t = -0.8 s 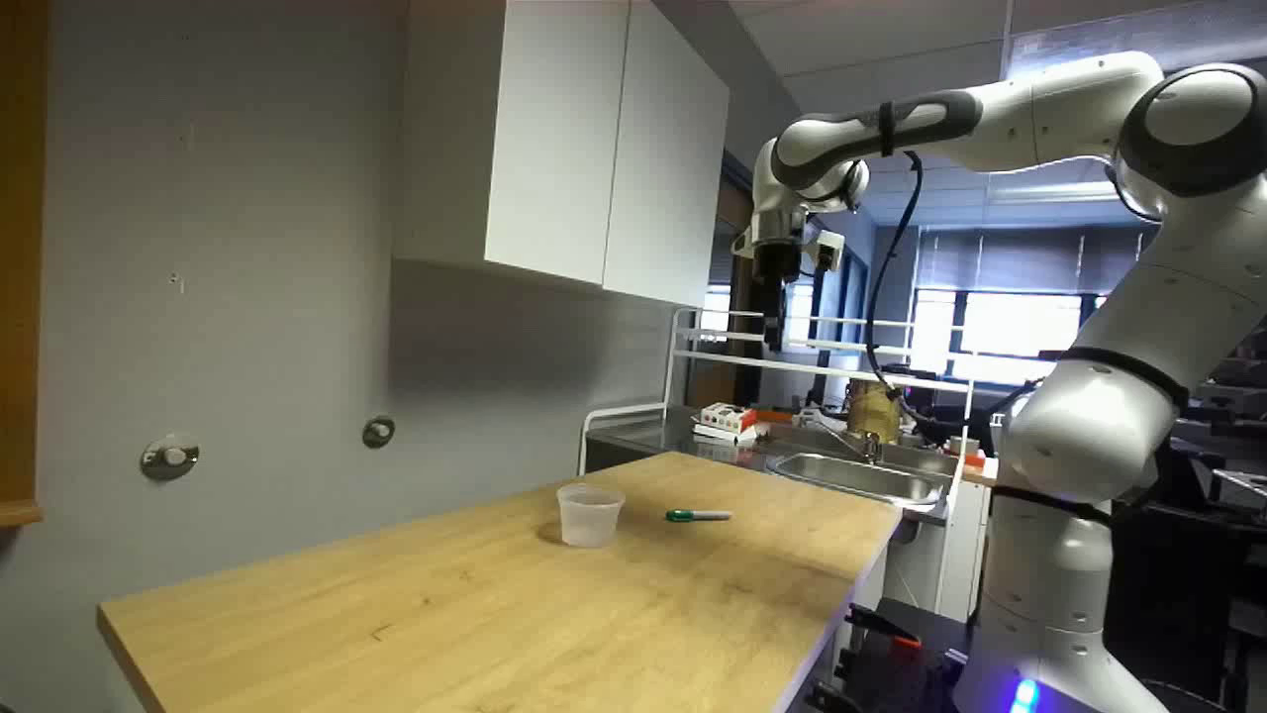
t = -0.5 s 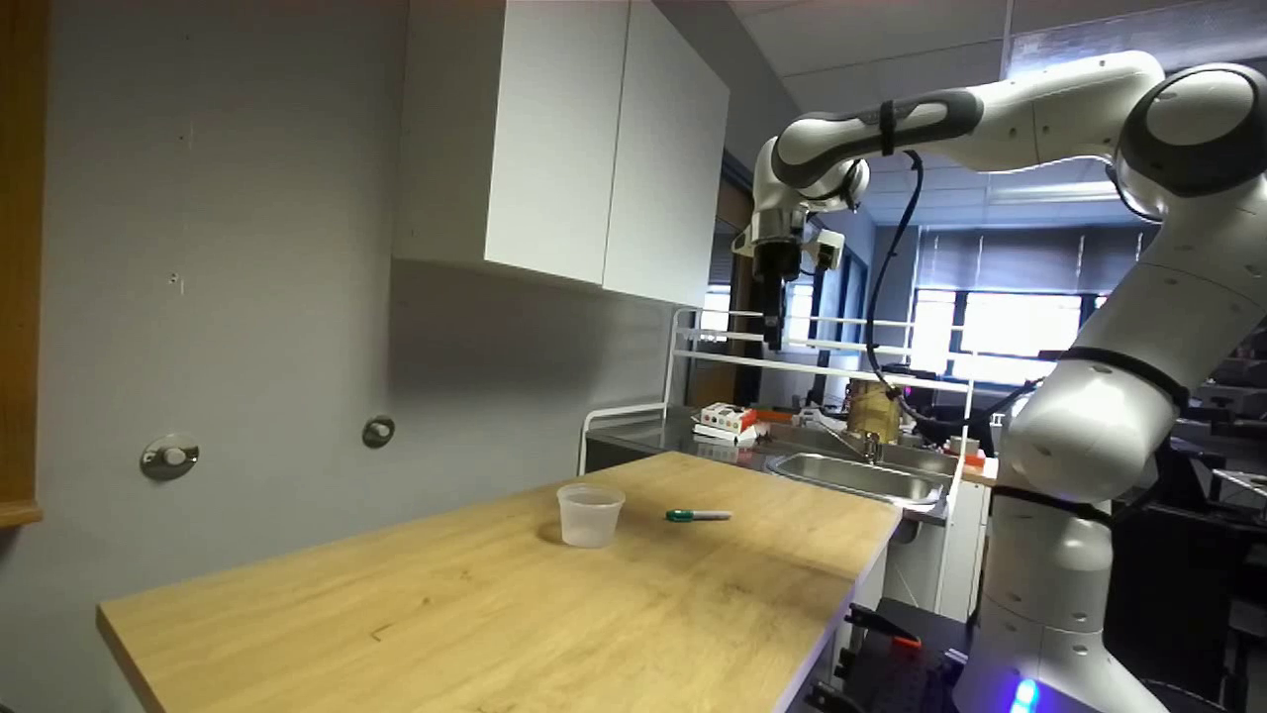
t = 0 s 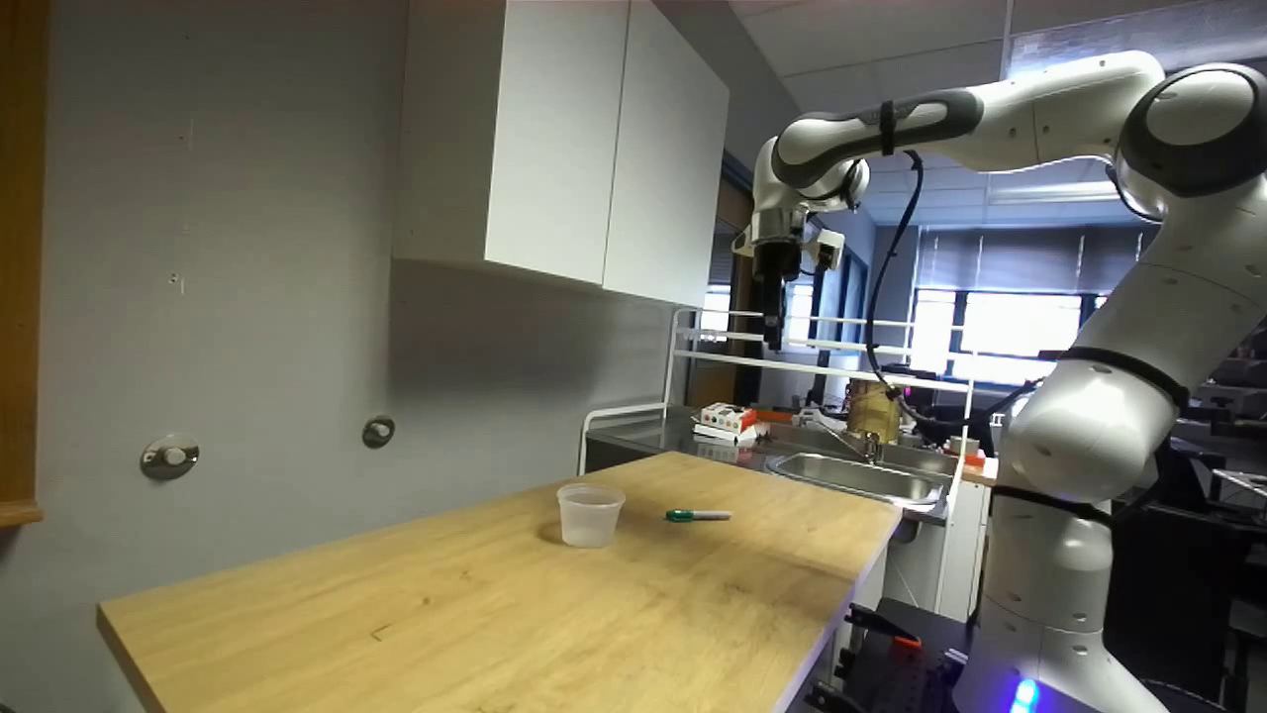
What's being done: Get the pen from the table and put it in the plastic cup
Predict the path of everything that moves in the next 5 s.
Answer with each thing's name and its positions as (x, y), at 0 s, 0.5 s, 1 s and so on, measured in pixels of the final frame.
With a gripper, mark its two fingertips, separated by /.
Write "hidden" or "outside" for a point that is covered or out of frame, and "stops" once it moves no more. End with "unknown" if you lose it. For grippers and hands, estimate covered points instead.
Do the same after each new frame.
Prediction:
gripper: (775, 348)/(770, 341) (775, 348)/(770, 341) (766, 353)/(761, 347) (734, 387)/(736, 384) (717, 428)/(724, 426) (697, 444)/(699, 448) (691, 469)/(692, 474) (696, 480)/(697, 486) (697, 494)/(699, 500) (698, 509)/(703, 515) (703, 516)/(705, 519)

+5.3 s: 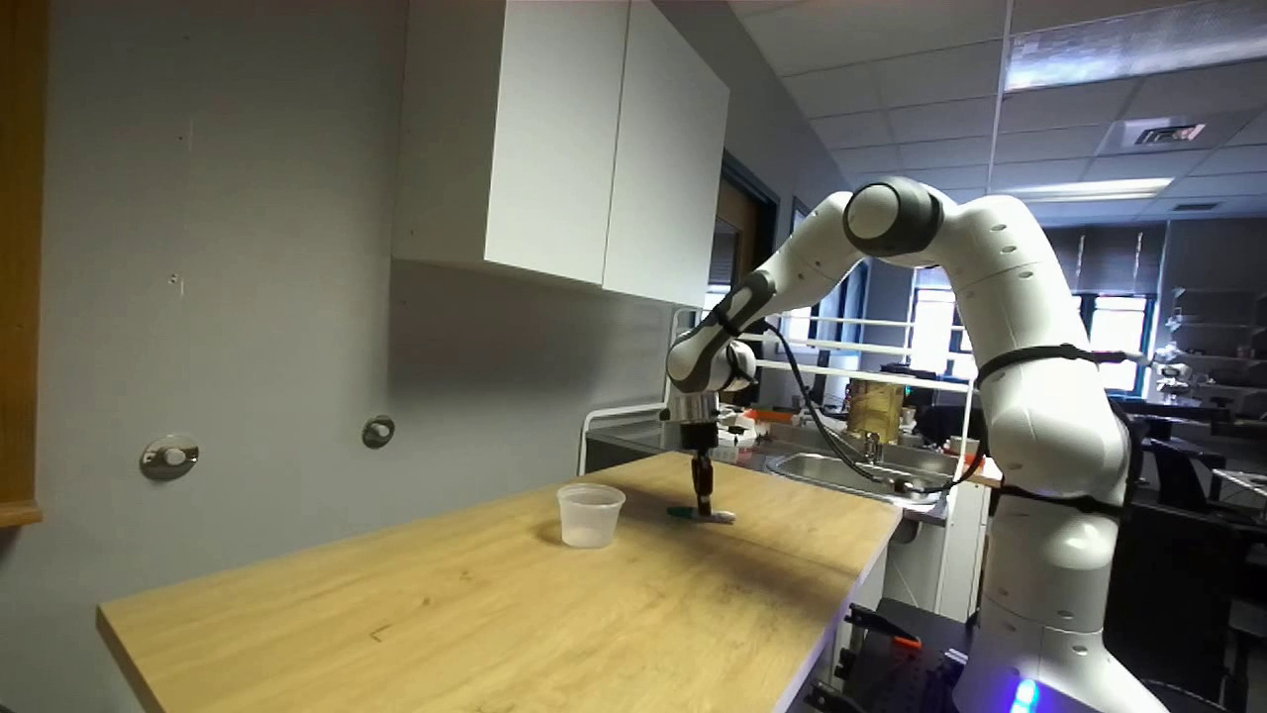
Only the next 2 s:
green marker pen: (701, 513) (689, 463) (653, 445) (610, 434) (584, 428)
gripper: (705, 511)/(706, 512) (699, 467)/(700, 469) (656, 420)/(654, 421) (610, 418)/(606, 419) (587, 439)/(583, 440)

